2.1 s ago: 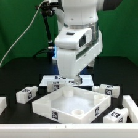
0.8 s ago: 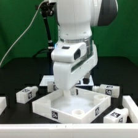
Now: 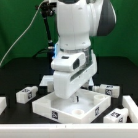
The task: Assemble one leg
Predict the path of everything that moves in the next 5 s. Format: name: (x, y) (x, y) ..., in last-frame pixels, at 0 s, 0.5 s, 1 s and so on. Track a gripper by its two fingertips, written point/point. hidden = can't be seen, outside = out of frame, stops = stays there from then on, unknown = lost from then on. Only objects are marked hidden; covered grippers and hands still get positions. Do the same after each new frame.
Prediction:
white square tabletop: (72, 105) (69, 107) (67, 109) (69, 110) (71, 111) (72, 111) stops
gripper: (76, 102)/(84, 93) (79, 98)/(81, 97) (72, 97)/(72, 96) (68, 100)/(68, 99) (72, 101)/(72, 99) (80, 91)/(85, 84) (108, 83)/(115, 77) (114, 84)/(121, 77) (116, 79)/(123, 73) (116, 76)/(122, 69) (106, 75)/(111, 69)

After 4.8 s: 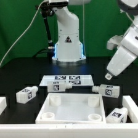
white tagged table leg: (107, 91) (107, 91) (107, 91) (107, 91) (107, 89) (105, 81) (104, 73) (102, 69) (93, 65) (86, 67) (79, 69)
gripper: (110, 77)/(115, 70) (107, 76)/(113, 68) (107, 80)/(113, 71) (107, 89)/(113, 79) (105, 94)/(111, 84) (106, 92)/(109, 86) (102, 75)/(105, 71) (99, 71)/(102, 67) (88, 67)/(94, 64) (83, 70)/(89, 68) (73, 72)/(81, 70)

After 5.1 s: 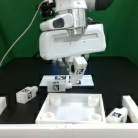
white tagged table leg: (78, 69) (65, 75) (86, 75) (86, 76) (97, 82) (85, 86) (98, 94) (99, 97) (98, 99) (97, 100) (97, 101)
gripper: (72, 72)/(80, 70) (59, 75)/(67, 74) (80, 76)/(89, 75) (80, 78)/(89, 76) (91, 84)/(100, 82) (80, 90)/(90, 89) (94, 96)/(104, 94) (92, 99)/(102, 97) (91, 104)/(101, 102) (87, 104)/(99, 103) (78, 97)/(102, 95)

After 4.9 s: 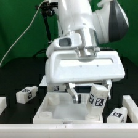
gripper: (80, 102)/(103, 99) (81, 82)/(105, 80) (95, 82)/(118, 77) (89, 70)/(114, 65) (87, 71)/(113, 67) (88, 77)/(116, 74) (87, 77)/(114, 74) (89, 85)/(116, 83) (83, 89)/(110, 86) (80, 92)/(103, 89) (85, 91)/(96, 89)

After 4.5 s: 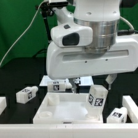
white tagged table leg: (97, 101) (95, 101) (94, 102) (93, 102) (93, 102) stops
gripper: (80, 92)/(103, 89) (85, 91)/(96, 89) (86, 91)/(98, 90) (89, 90)/(101, 92) (92, 90)/(100, 94) (91, 89)/(106, 96) (87, 90)/(112, 94) (82, 96)/(111, 92) (81, 100)/(106, 91) (84, 97)/(100, 91) (87, 96)/(98, 92)

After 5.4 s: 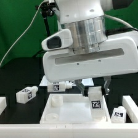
white square tabletop: (76, 111) (84, 111) (87, 111) stops
white tagged table leg: (97, 103) (107, 103) (112, 103) (113, 103) (113, 103) (113, 103) (112, 103) (112, 103) (113, 103) stops
white tagged table leg: (119, 117) (125, 117) (127, 117) stops
gripper: (88, 96)/(101, 94) (104, 94)/(114, 95) (110, 92)/(117, 96) (106, 90)/(123, 98) (100, 93)/(127, 97) (97, 97)/(126, 95) (102, 97)/(120, 94) (106, 97)/(118, 95) (107, 95)/(119, 97) (109, 94)/(118, 98) (102, 94)/(127, 99)

